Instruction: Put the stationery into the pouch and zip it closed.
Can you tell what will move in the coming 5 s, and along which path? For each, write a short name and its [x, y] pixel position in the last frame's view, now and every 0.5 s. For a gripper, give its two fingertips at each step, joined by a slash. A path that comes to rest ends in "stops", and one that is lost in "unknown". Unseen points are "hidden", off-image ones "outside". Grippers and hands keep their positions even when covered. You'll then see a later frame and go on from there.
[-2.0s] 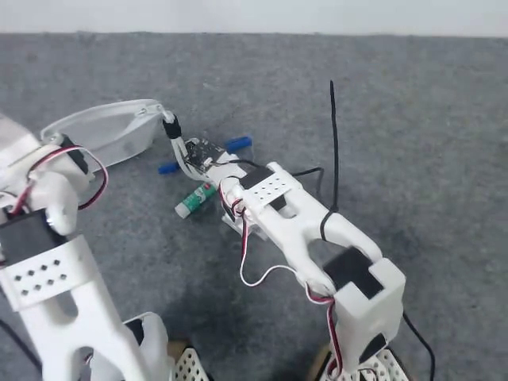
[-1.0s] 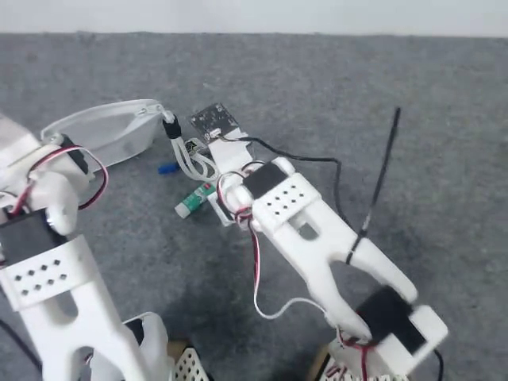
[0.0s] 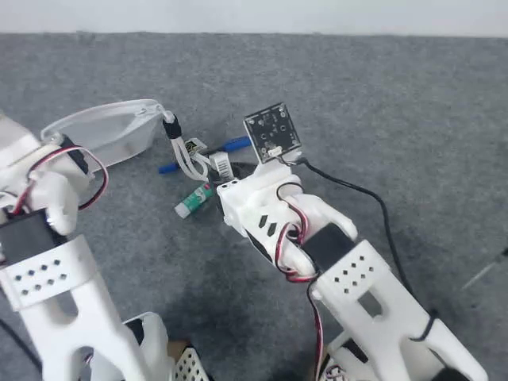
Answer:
translucent mesh zipper pouch: [102, 137] [102, 137] [136, 129] [157, 129] [157, 129] [158, 130] [160, 130] [162, 133] [162, 136] [152, 141] [133, 138]
white eraser with barcode: [222, 168] [188, 162] [178, 142] [170, 138] [167, 113] [161, 109] [169, 125] [177, 135] [181, 141] hidden hidden
left gripper: [56, 143]/[62, 139] [56, 143]/[62, 139] [89, 133]/[96, 130] [109, 129]/[116, 126] [109, 129]/[116, 126] [109, 131]/[116, 128] [112, 131]/[119, 128] [113, 131]/[120, 128] [113, 131]/[120, 128] [107, 133]/[114, 130] [83, 138]/[90, 135]
right gripper: [210, 172]/[229, 164] [176, 170]/[198, 158] [164, 141]/[188, 131] [155, 138]/[182, 127] [154, 110]/[179, 102] [148, 106]/[172, 98] [147, 113]/[168, 96] [152, 119]/[170, 102] [156, 127]/[175, 111] [175, 140]/[193, 125] [202, 157]/[221, 140]

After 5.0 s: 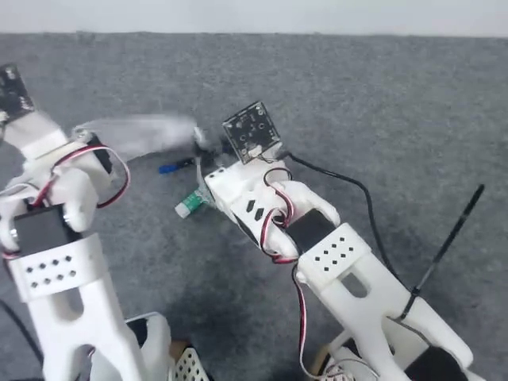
translucent mesh zipper pouch: [133, 138] [111, 138] [110, 138] [103, 139] [103, 139] [103, 139] [103, 139] [103, 139] [107, 138] [112, 138] [114, 137]
pastel highlighter pen: hidden hidden hidden hidden hidden [264, 213] [261, 213] [274, 209] [252, 190] [220, 167] [188, 141]
left gripper: [83, 138]/[90, 135] [66, 143]/[72, 139] [64, 143]/[70, 139] [56, 145]/[63, 141] [56, 145]/[63, 141] [56, 145]/[63, 141] [56, 145]/[63, 141] [56, 145]/[63, 141] [61, 144]/[67, 140] [66, 142]/[73, 138] [70, 141]/[77, 137]
right gripper: [202, 157]/[221, 140] [228, 158]/[248, 144] [231, 176]/[251, 162] [236, 194]/[255, 180] [240, 202]/[259, 189] [244, 200]/[259, 190] [245, 201]/[255, 193] [255, 190]/[265, 183] [231, 174]/[244, 166] [199, 155]/[215, 146] [167, 132]/[185, 122]

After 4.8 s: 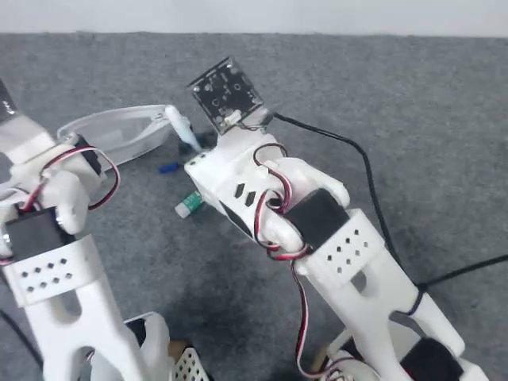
translucent mesh zipper pouch: [114, 137] [114, 137] [116, 137] [126, 137] [131, 137] [131, 137] [131, 137] [130, 139] [130, 139] [130, 139] [103, 142]
pastel highlighter pen: [202, 153] [168, 122] [143, 97] [150, 95] [149, 87] [138, 87] [129, 107] [129, 117] hidden hidden hidden
left gripper: [70, 141]/[77, 137] [70, 141]/[77, 137] [72, 140]/[79, 137] [81, 138]/[88, 135] [86, 137]/[93, 134] [86, 137]/[93, 134] [86, 137]/[93, 134] [84, 141]/[91, 137] [84, 141]/[91, 137] [84, 141]/[91, 137] [56, 146]/[63, 142]
right gripper: [180, 144]/[198, 135] [147, 113]/[165, 103] [123, 89]/[142, 78] [132, 88]/[153, 77] [132, 77]/[154, 66] [123, 76]/[142, 67] [114, 99]/[131, 90] [115, 110]/[131, 101] [122, 118]/[147, 99] [123, 117]/[140, 104] [140, 109]/[157, 97]

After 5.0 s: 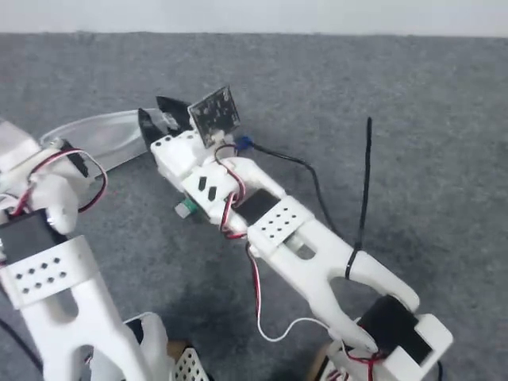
blue and black marker: [206, 156] [206, 156] [206, 156] [206, 156] [206, 156] [206, 156] [207, 159] [208, 162] [208, 162] [210, 165] [225, 198]
green glue stick: [201, 195] [201, 195] [201, 195] [201, 195] [201, 195] [201, 195] [201, 195] [201, 195] [201, 195] [201, 195] [206, 213]
right gripper: [140, 109]/[157, 97] [194, 126]/[214, 117] [224, 140]/[244, 134] [232, 147]/[253, 143] [230, 152]/[250, 150] [224, 155]/[244, 154] [224, 159]/[242, 158] [222, 157]/[240, 156] [216, 144]/[235, 141] [225, 164]/[243, 159] [245, 197]/[260, 188]

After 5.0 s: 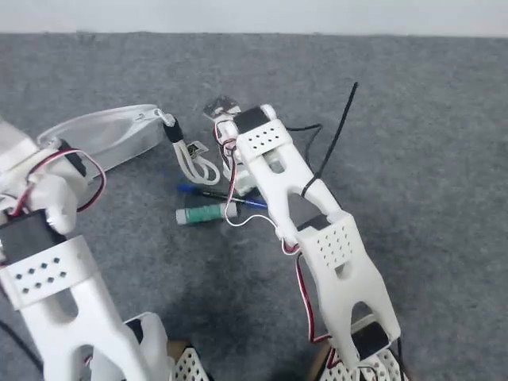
translucent mesh zipper pouch: [101, 140] [78, 147] [55, 155] [46, 159] [46, 159] [54, 154] [81, 142] [125, 131] [145, 131] [144, 137] [143, 143]
blue and black marker: [225, 198] [226, 196] [226, 196] [226, 196] [227, 197] [243, 207] [254, 209] [263, 194] [269, 179] [273, 170] [276, 160]
left gripper: [54, 145]/[60, 141] [29, 154]/[35, 149] [8, 164]/[13, 159] [0, 168]/[5, 164] [0, 168]/[5, 164] [7, 158]/[13, 153] [36, 144]/[42, 140] [82, 136]/[89, 132] [99, 134]/[106, 131] [95, 133]/[102, 130] [91, 133]/[98, 129]
right gripper: [245, 197]/[260, 188] [249, 188]/[264, 181] [220, 196]/[235, 185] [207, 201]/[221, 188] [211, 201]/[222, 190] [221, 202]/[229, 195] [234, 193]/[242, 188] [249, 171]/[257, 167] [256, 154]/[265, 150] [259, 142]/[269, 139] [262, 131]/[272, 128]

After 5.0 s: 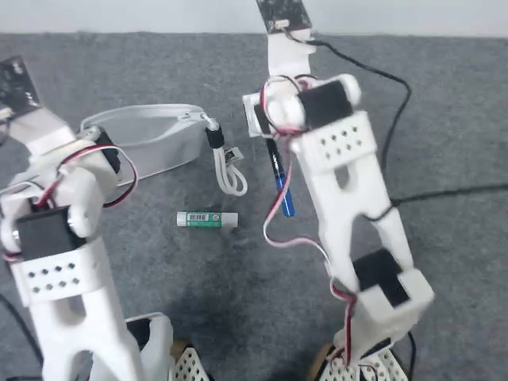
blue and black marker: [276, 160] [238, 145] [228, 129] [226, 113] [223, 98] [201, 104] [181, 108] [166, 100] [152, 92] [139, 93] [133, 109]
right gripper: [262, 131]/[272, 128] [213, 104]/[230, 98] [203, 83]/[222, 78] [203, 64]/[223, 60] [203, 44]/[224, 42] [181, 54]/[201, 51] [161, 61]/[181, 58] [151, 58]/[172, 56] [142, 56]/[162, 53] [130, 62]/[150, 60] [125, 88]/[145, 84]

